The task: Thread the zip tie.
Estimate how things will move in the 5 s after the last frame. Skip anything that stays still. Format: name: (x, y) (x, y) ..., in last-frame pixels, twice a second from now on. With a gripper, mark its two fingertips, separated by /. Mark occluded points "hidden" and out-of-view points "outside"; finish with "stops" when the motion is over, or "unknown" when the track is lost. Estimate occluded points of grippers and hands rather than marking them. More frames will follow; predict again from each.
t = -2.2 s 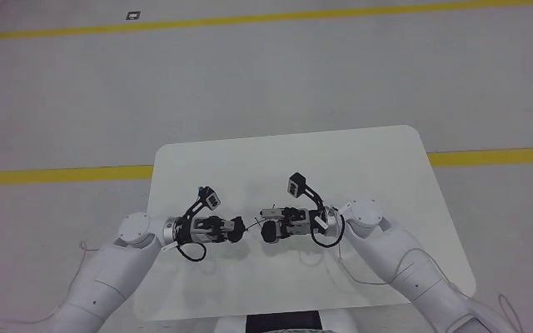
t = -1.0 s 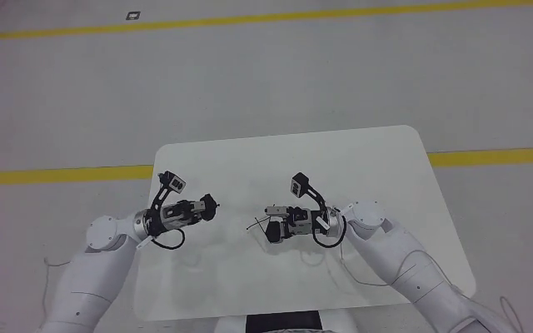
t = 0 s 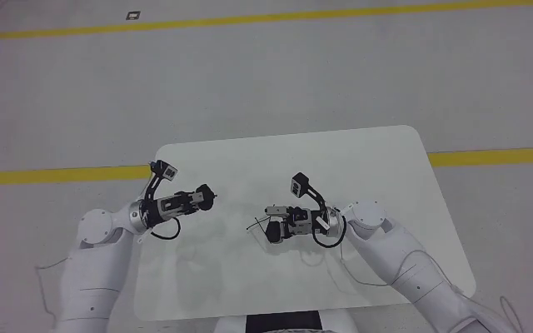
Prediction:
robot's right gripper: (267, 209)/(267, 235) (265, 209)/(267, 234) (248, 231)/(277, 235) (247, 233)/(280, 233) (242, 237)/(279, 230) (238, 237)/(275, 226) (237, 240)/(274, 227) (246, 236)/(265, 229) (255, 232)/(264, 229) stops

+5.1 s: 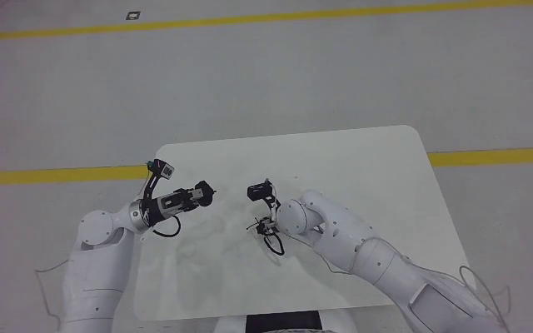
black zip tie: (204, 195) (204, 195) (204, 195) (204, 195) (205, 195) (210, 197) (222, 206) (222, 206) (222, 206) (223, 207) (230, 213)
black zip tie: (263, 230) (261, 228) (257, 226) (254, 226) (249, 204) (249, 195) (259, 186) (259, 186) (261, 189) (271, 194) (269, 194)
robot's left gripper: (213, 190)/(213, 190) (213, 190)/(213, 190) (213, 190)/(213, 190) (213, 190)/(213, 190) (213, 190)/(213, 190) (219, 195)/(219, 195) (229, 201)/(229, 201) (229, 201)/(229, 201) (229, 201)/(229, 201) (234, 202)/(234, 202) (238, 210)/(238, 210)
robot's right gripper: (257, 230)/(265, 228) (258, 227)/(258, 227) (255, 224)/(255, 224) (253, 224)/(253, 224) (245, 197)/(246, 197) (248, 192)/(248, 192) (258, 185)/(259, 185) (258, 185)/(259, 185) (261, 186)/(262, 186) (270, 191)/(270, 191) (270, 192)/(270, 191)

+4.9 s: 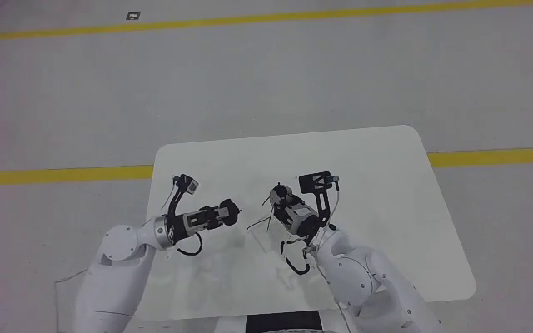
black zip tie: (271, 194) (263, 196) (256, 197) (254, 199) (251, 202) (249, 202) (249, 202) stops
robot's right gripper: (270, 192)/(270, 191) (266, 193)/(266, 192) (256, 194)/(256, 194) (253, 197)/(253, 196) (250, 198)/(250, 198) stops

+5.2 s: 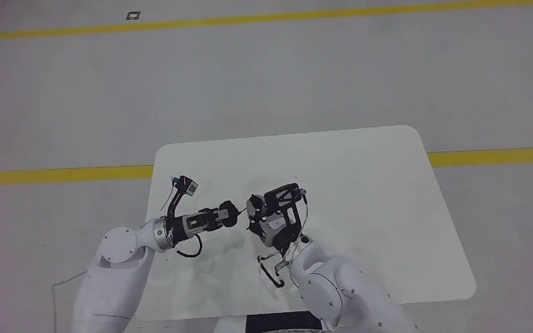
black zip tie: (229, 215) (229, 215) (229, 215) (229, 215) (229, 215) (223, 213) (220, 211) stops
black zip tie: (247, 206) (243, 209) (240, 211) (240, 211) (240, 212) (232, 206) (227, 202) (222, 198) (226, 195) (225, 198) (225, 199)
robot's left gripper: (238, 210)/(238, 210) (238, 210)/(238, 210) (238, 210)/(238, 210) (238, 210)/(238, 210) (238, 210)/(238, 210) (231, 208)/(231, 208) (223, 207)/(222, 207) (225, 202)/(224, 202) (228, 199)/(227, 199) (227, 202)/(227, 202) (228, 204)/(228, 204)
robot's right gripper: (247, 202)/(248, 202) (242, 204)/(243, 204) (240, 206)/(240, 206) (242, 206)/(244, 205) (234, 225)/(276, 203) (233, 233)/(267, 211) (236, 230)/(252, 222) (248, 218)/(244, 228) (252, 208)/(238, 232) (258, 198)/(235, 235) (260, 189)/(236, 225)

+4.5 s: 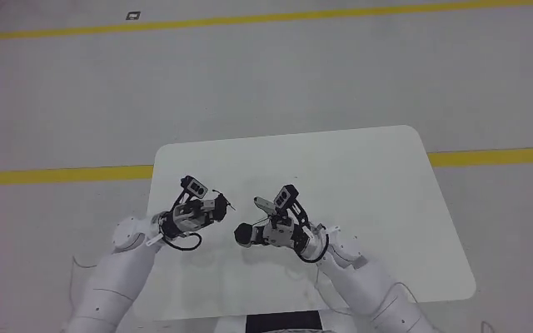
black zip tie: (225, 198) (225, 199) (226, 200) (226, 200) (226, 200) (227, 201) (227, 201) (232, 204) (236, 205) (238, 204) (240, 204)
robot's right gripper: (258, 198)/(235, 235) (260, 189)/(236, 225) (240, 202)/(232, 215) (236, 205)/(232, 212) (233, 206)/(229, 214) (234, 204)/(230, 210) (234, 205)/(233, 206) (238, 203)/(238, 204) (243, 202)/(243, 202) (247, 201)/(246, 201) (250, 200)/(250, 200)

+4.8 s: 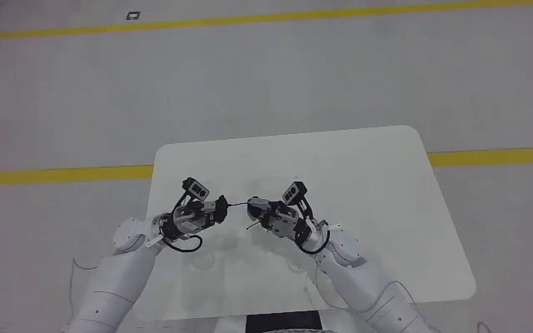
robot's right gripper: (248, 200)/(248, 200) (253, 199)/(252, 200) (257, 198)/(257, 198) (260, 196)/(260, 196) (263, 196)/(263, 196) (261, 199)/(257, 204) (261, 196)/(240, 233) (248, 192)/(229, 230) (242, 196)/(232, 214) (241, 199)/(235, 209) (238, 206)/(237, 206)

